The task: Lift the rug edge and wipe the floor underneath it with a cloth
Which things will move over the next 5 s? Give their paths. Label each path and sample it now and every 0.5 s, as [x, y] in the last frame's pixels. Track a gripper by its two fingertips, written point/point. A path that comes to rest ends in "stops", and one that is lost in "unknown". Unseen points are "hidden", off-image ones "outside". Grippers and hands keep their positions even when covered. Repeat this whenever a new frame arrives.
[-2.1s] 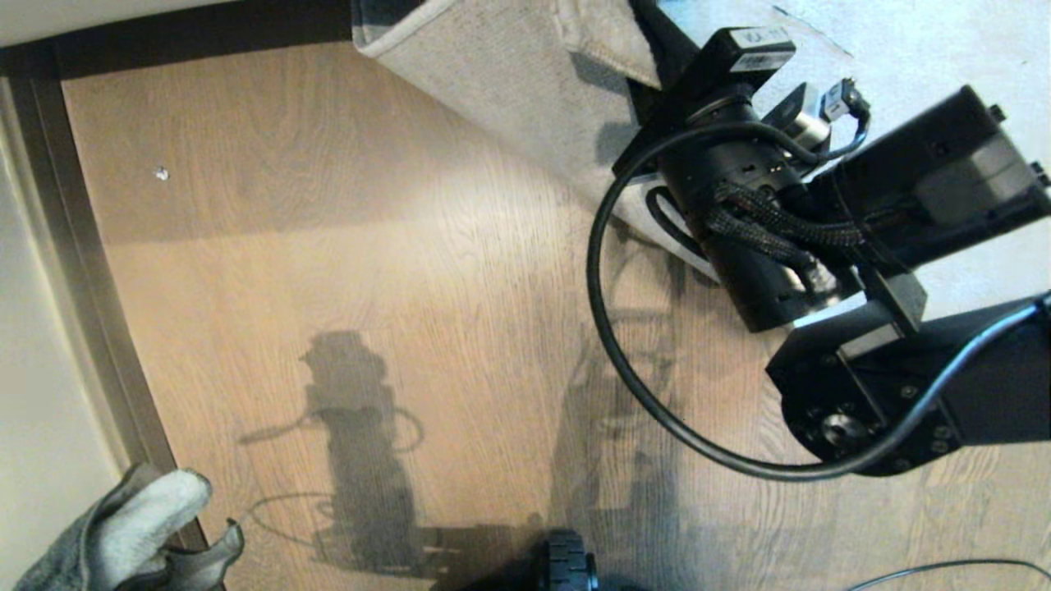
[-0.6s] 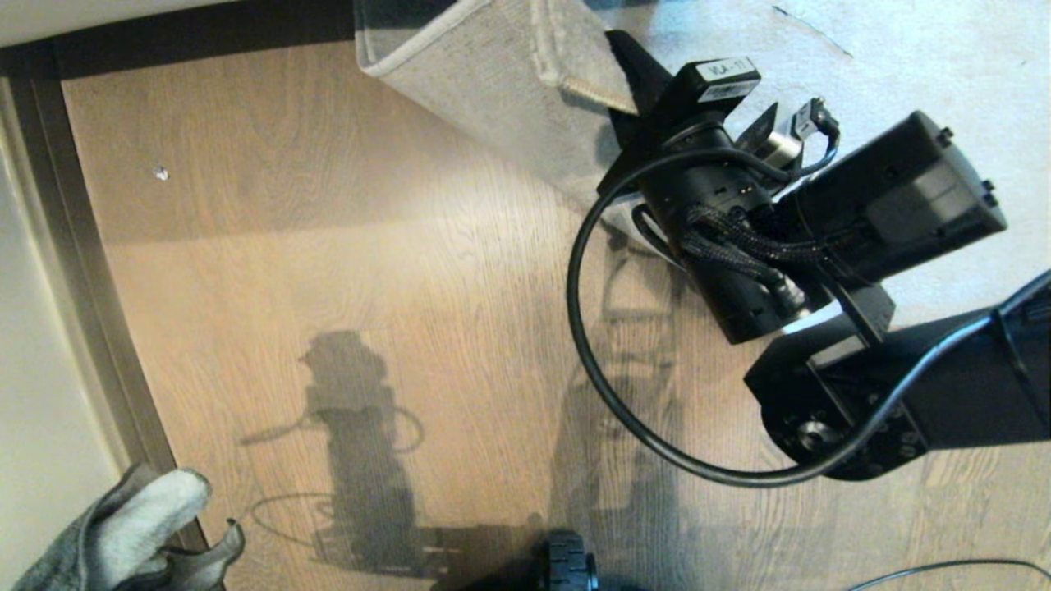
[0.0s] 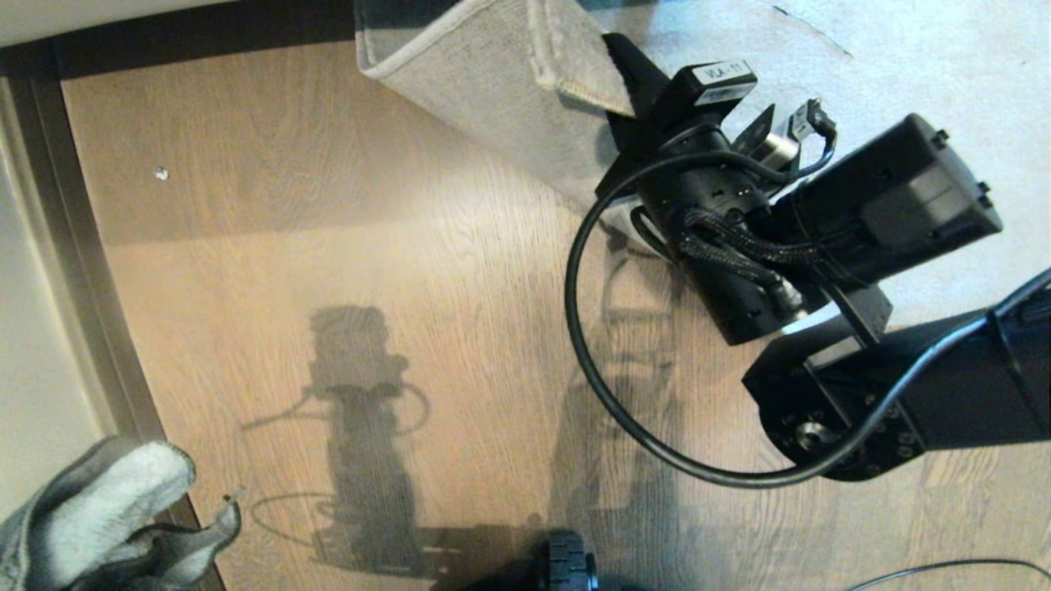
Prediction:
grey cleaning cloth: [102, 532] [132, 496] [310, 470] [461, 389] [519, 304] [479, 257] [418, 240] [399, 322] [502, 402] [488, 312] [457, 232]
robot's left gripper: outside outside/[3, 588] [288, 522]/[290, 525] [473, 417]/[475, 418] [516, 303]/[518, 303] [458, 253]/[460, 253] [368, 198]/[370, 197] [383, 354]/[385, 354] [489, 431]/[492, 432] [559, 314]/[562, 315] [416, 221]/[418, 221]
robot's right gripper: [581, 44]/[574, 58] [582, 40]/[575, 54] [568, 53]/[562, 67] [552, 78]/[548, 91] [564, 77]/[560, 89] [568, 73]/[564, 85] [581, 47]/[576, 60] [597, 24]/[591, 39] [601, 32]/[595, 46] stops

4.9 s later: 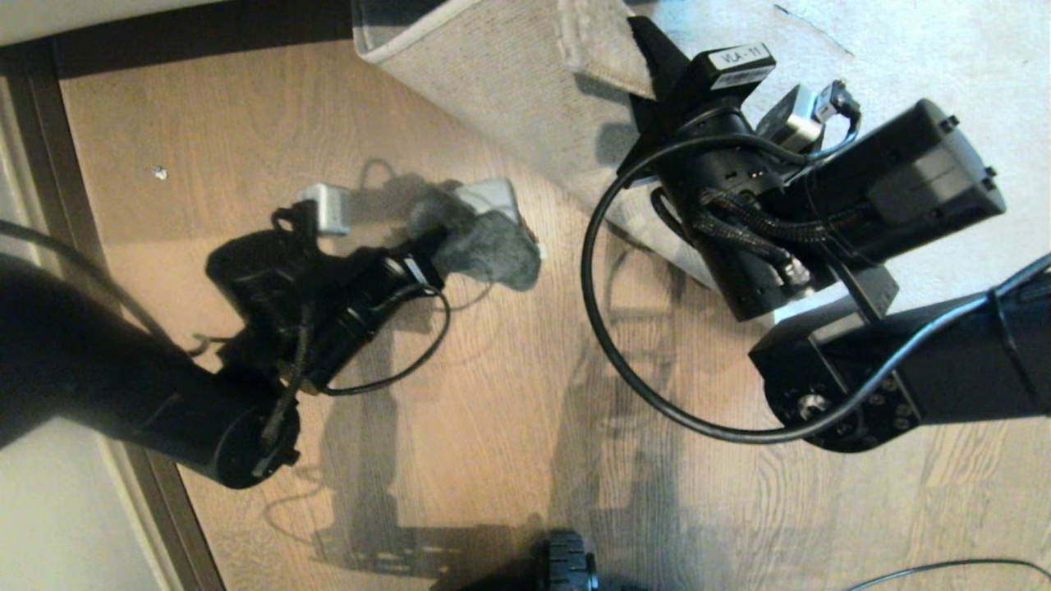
grey cleaning cloth: [476, 233] [330, 227] [376, 274] [456, 271] [537, 268] [471, 303] [405, 354] [406, 399] [509, 307] [470, 245] [380, 204]
robot's left gripper: [441, 233]/[443, 233] [307, 234]/[309, 233] [375, 449]/[378, 450] [516, 393]/[519, 394] [525, 272]/[528, 273] [387, 203]/[389, 202] [293, 315]/[296, 314] [396, 432]/[398, 433] [526, 336]/[528, 337] [469, 251]/[470, 251] [343, 199]/[345, 198]
robot's right gripper: [609, 31]/[603, 45] [609, 30]/[603, 44] [607, 36]/[601, 50] [599, 76]/[594, 88] [597, 78]/[593, 91] [608, 75]/[604, 87] [612, 68]/[608, 81] [607, 77]/[603, 89] [604, 85]/[600, 96] stops

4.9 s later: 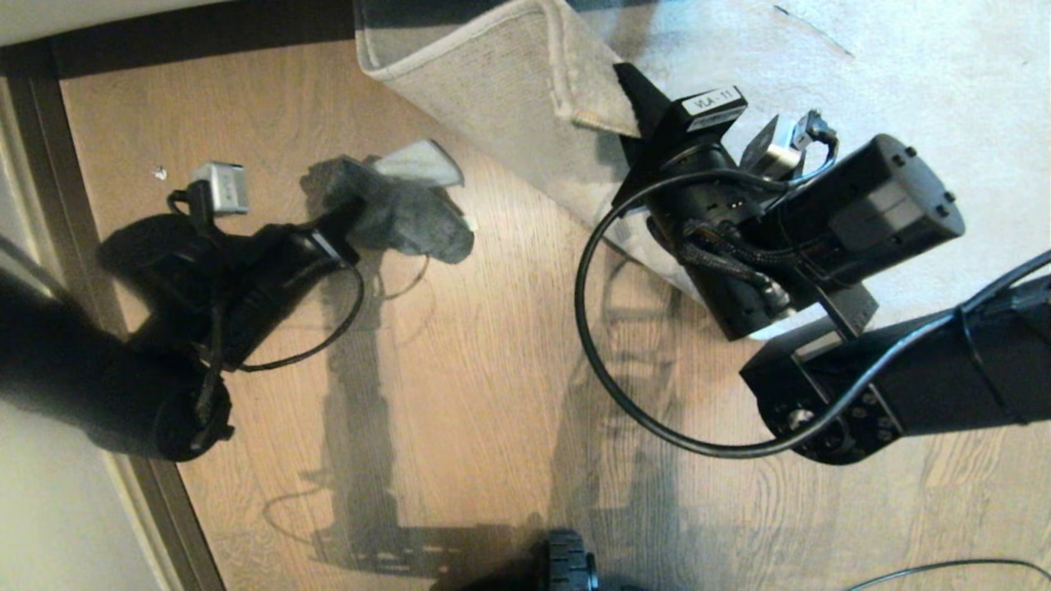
grey cleaning cloth: [391, 202] [311, 217] [269, 289] [246, 351] [212, 429] [165, 511] [141, 550] [166, 561] [150, 556] [121, 547] [115, 545]
robot's left gripper: [357, 205]/[359, 204] [287, 226]/[290, 225] [237, 309]/[239, 309] [231, 377]/[234, 377] [195, 445]/[198, 446] [121, 585]/[125, 586] outside outside outside outside outside
robot's right gripper: [598, 81]/[594, 93] [593, 78]/[589, 90] [584, 84]/[580, 96] [583, 85]/[579, 97] [581, 92]/[577, 103] [578, 98]/[574, 109] [578, 99]/[575, 111] [582, 107]/[578, 118] stops

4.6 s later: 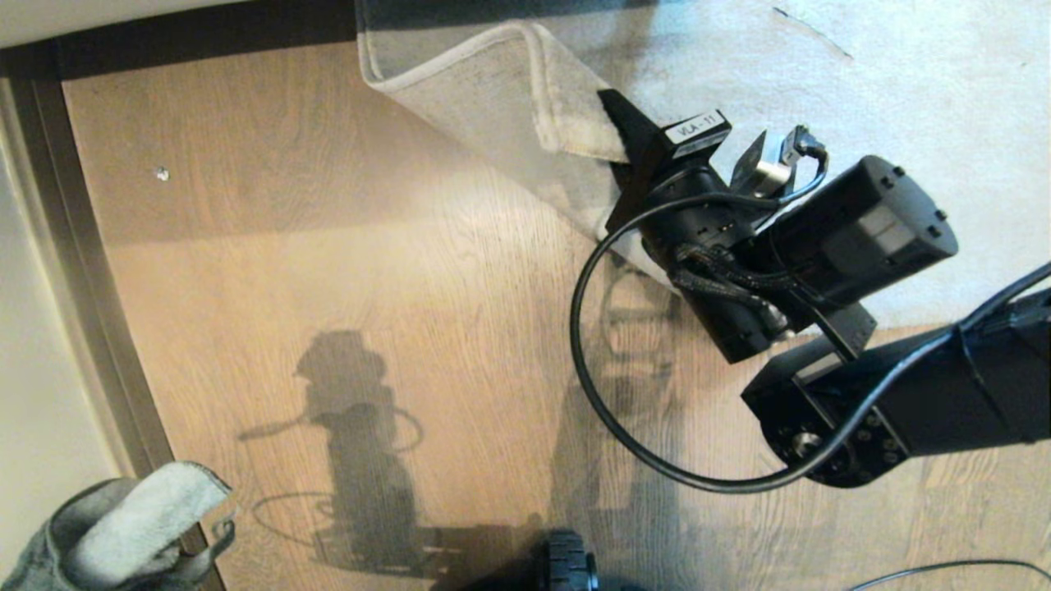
light grey rug: [723, 148] [723, 148] [723, 148] [723, 149] [721, 153] [715, 159] [709, 165] [706, 167] [701, 167] [677, 171] [678, 181]
robot's right gripper: [585, 106]/[582, 118] [587, 103]/[584, 114] [587, 102]/[584, 113] [591, 93]/[582, 122] [590, 71]/[567, 145] [496, 94]/[478, 201] [441, 216]/[449, 299] [448, 290]/[454, 322] [415, 311]/[416, 314] [328, 352]/[329, 355] [353, 429]/[354, 431]

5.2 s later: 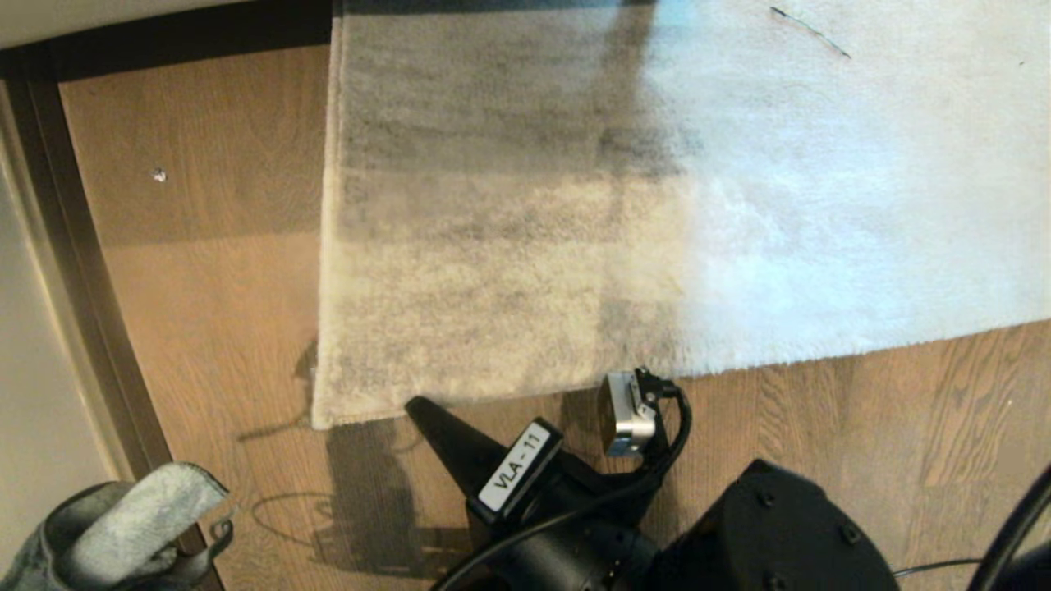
light grey rug: [680, 186] [701, 170] stops
robot's right gripper: [375, 432]/[376, 434] [416, 410]/[424, 424] [411, 397]/[438, 435] [449, 421]/[464, 435] [536, 381]/[537, 382] [555, 343]/[556, 344] [571, 337]/[571, 338] [574, 292]/[574, 293] [633, 331]/[634, 332] [821, 386]/[823, 386] [1023, 495]/[1025, 494]

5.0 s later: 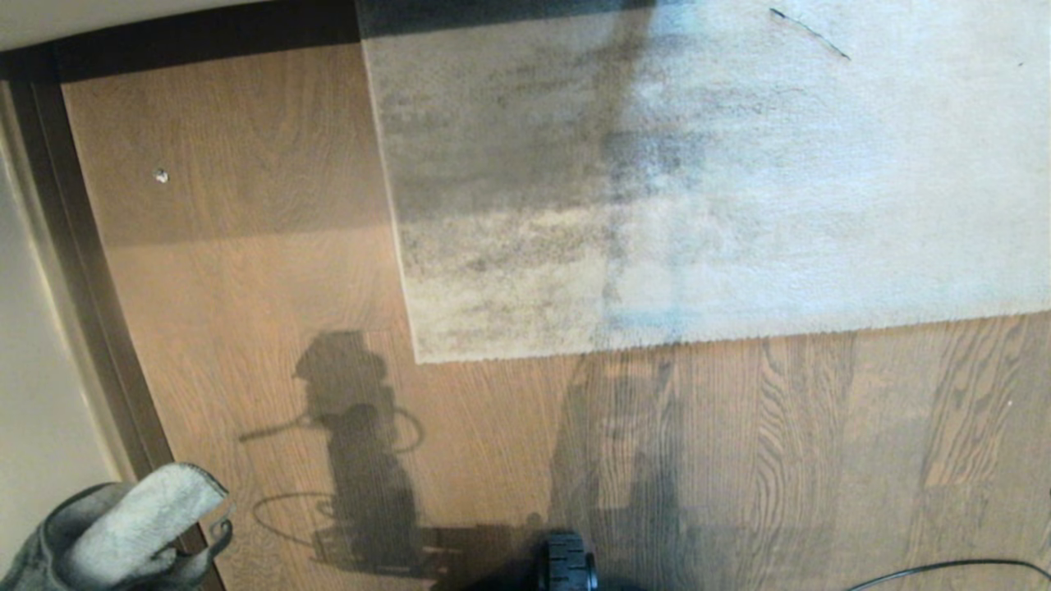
grey cleaning cloth: [115, 545] [115, 545] [115, 545] [115, 545] [115, 545] [115, 545] [115, 545] [116, 548] [118, 553] [145, 492] [175, 421]
robot's left gripper: outside outside outside outside outside outside outside outside outside [65, 563]/[71, 562] [149, 423]/[153, 422]
robot's right gripper: [1023, 495]/[1025, 494] outside outside stops

